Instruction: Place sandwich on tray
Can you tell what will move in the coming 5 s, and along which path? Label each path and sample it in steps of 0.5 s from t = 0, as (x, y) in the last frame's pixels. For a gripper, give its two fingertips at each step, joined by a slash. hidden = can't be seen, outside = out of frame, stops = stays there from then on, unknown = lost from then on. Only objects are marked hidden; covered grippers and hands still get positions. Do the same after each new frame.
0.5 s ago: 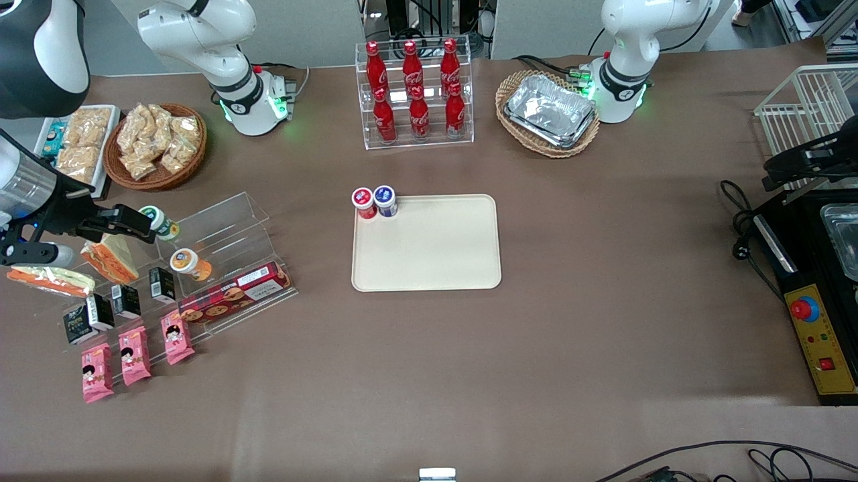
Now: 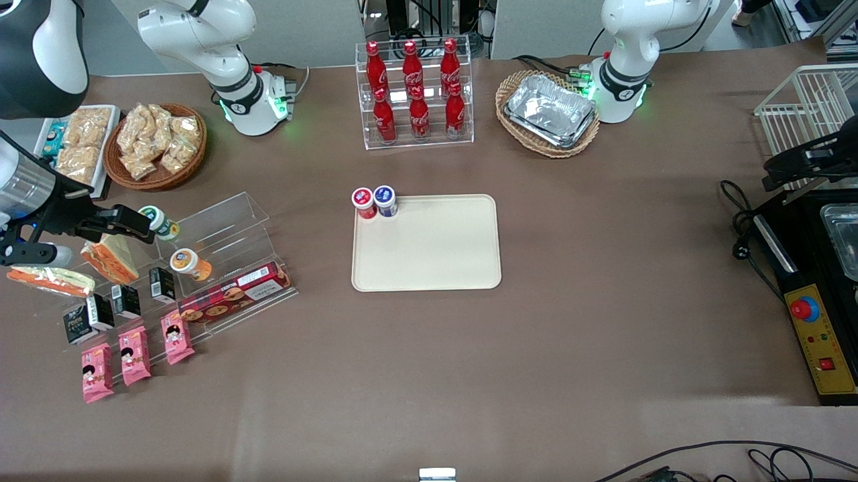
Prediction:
long wrapped sandwich: (51, 277) (51, 277) (51, 277) (51, 277) (51, 277) (51, 277) (51, 277) (51, 277) (51, 277) (58, 273) (67, 267)
gripper: (104, 238)/(151, 239) (97, 238)/(145, 240) (43, 230)/(93, 232) outside/(29, 209) outside/(8, 211) outside/(10, 241) (12, 289)/(39, 252) (19, 291)/(42, 253) (26, 289)/(47, 254) (29, 284)/(39, 268) (2, 273)/(11, 254)

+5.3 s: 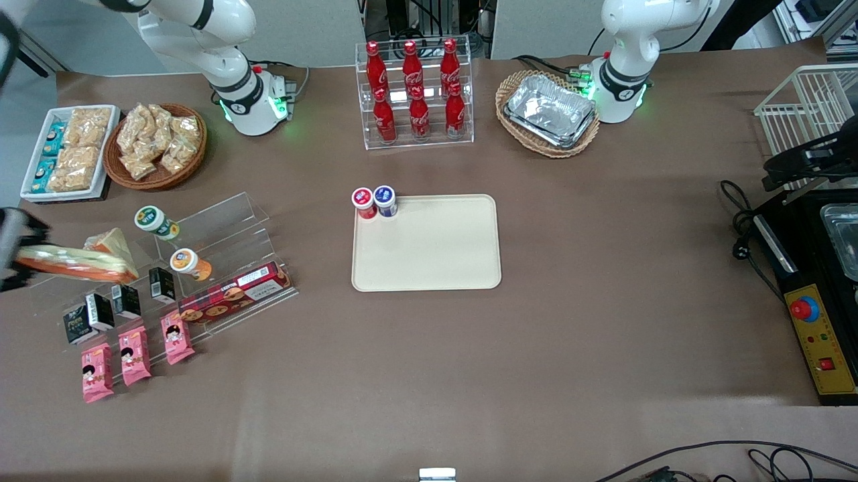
long wrapped sandwich: (74, 262) (232, 250) (358, 245) (408, 253) (412, 259) (417, 266) stops
gripper: (57, 269)/(65, 250) (205, 258)/(209, 243) (347, 246)/(346, 236) (401, 261)/(400, 253) (406, 267)/(405, 260) (409, 272)/(409, 264) (409, 283)/(410, 252) (388, 290)/(391, 251) (309, 290)/(319, 246) (215, 264)/(246, 225) (116, 249)/(162, 232)

